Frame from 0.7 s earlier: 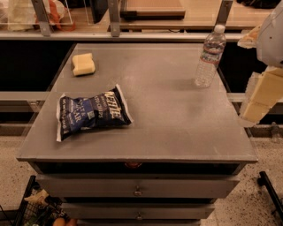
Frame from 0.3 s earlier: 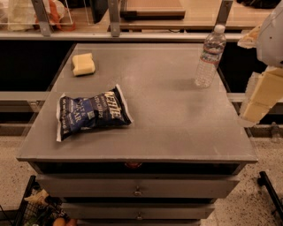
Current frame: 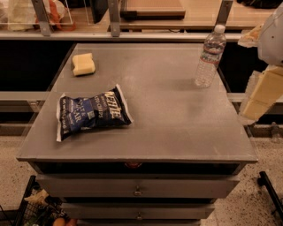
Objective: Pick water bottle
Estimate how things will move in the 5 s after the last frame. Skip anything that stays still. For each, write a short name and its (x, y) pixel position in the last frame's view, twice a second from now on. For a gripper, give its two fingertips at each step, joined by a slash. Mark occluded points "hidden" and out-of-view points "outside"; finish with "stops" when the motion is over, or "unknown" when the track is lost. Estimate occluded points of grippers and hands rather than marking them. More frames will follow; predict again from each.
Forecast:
robot gripper: (245, 122)/(239, 42) (235, 117)/(234, 49) (227, 111)/(231, 54) (221, 105)/(228, 56) (215, 100)/(222, 54) (209, 96)/(216, 52) (207, 90)/(214, 48) (207, 83)/(215, 43) (207, 78)/(217, 39) (200, 73)/(214, 41) (198, 70)/(208, 47)

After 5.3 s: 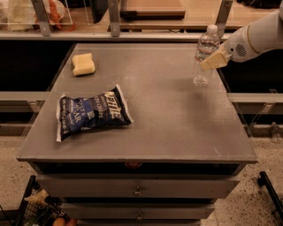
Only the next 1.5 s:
clear plastic water bottle: (206, 57) (205, 55) (206, 46) (207, 38)
robot gripper: (198, 68)/(203, 51) (198, 66)/(201, 52) (199, 57)/(203, 43) (200, 50)/(204, 35)

